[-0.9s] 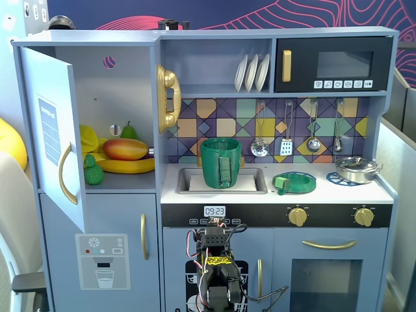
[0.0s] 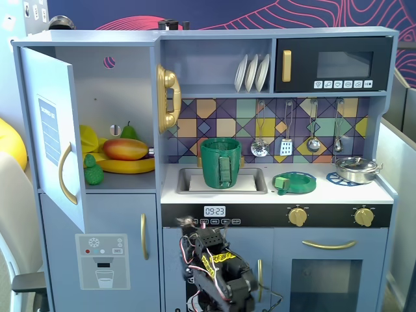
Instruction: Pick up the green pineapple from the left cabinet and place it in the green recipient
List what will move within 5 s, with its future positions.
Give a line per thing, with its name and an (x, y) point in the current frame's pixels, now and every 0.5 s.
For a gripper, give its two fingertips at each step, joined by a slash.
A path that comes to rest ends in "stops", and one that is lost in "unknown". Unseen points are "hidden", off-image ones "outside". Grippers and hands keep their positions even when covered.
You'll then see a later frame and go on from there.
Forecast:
green toy pineapple: (93, 171) (93, 171) (93, 171) (93, 171) (93, 171) (93, 171) (93, 171) (92, 170) (91, 170) (95, 166) (116, 144)
gripper: (194, 273)/(194, 274) (145, 210)/(139, 214) (133, 181)/(116, 188) (126, 162)/(103, 171) (120, 159)/(97, 169) (114, 157)/(89, 168) (103, 158)/(78, 169) (99, 154)/(74, 165) (92, 157)/(73, 166) (89, 159)/(84, 162) (104, 130)/(99, 133)

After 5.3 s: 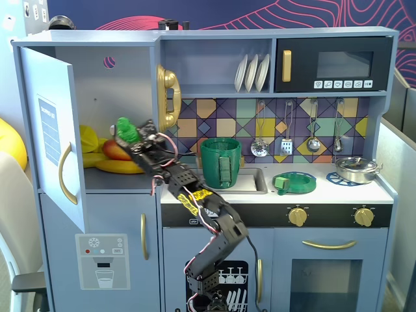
green toy pineapple: (128, 131) (170, 120) (198, 108) hidden hidden hidden hidden hidden hidden hidden hidden
gripper: (125, 117)/(119, 120) (171, 102)/(165, 105) (205, 96)/(199, 97) (224, 104)/(218, 104) (231, 114)/(225, 114) (232, 115)/(227, 116) (230, 120)/(225, 121) (227, 120)/(214, 122) (226, 118)/(211, 119) (220, 144)/(205, 146) (216, 210)/(201, 213)

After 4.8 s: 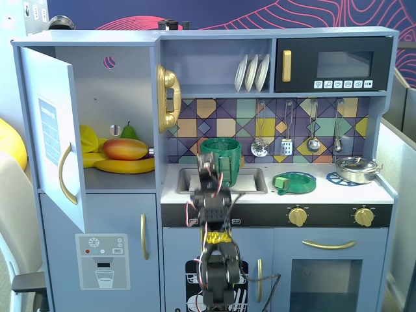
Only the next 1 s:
gripper: (216, 182)/(201, 185) (217, 240)/(203, 241) (219, 277)/(215, 276)

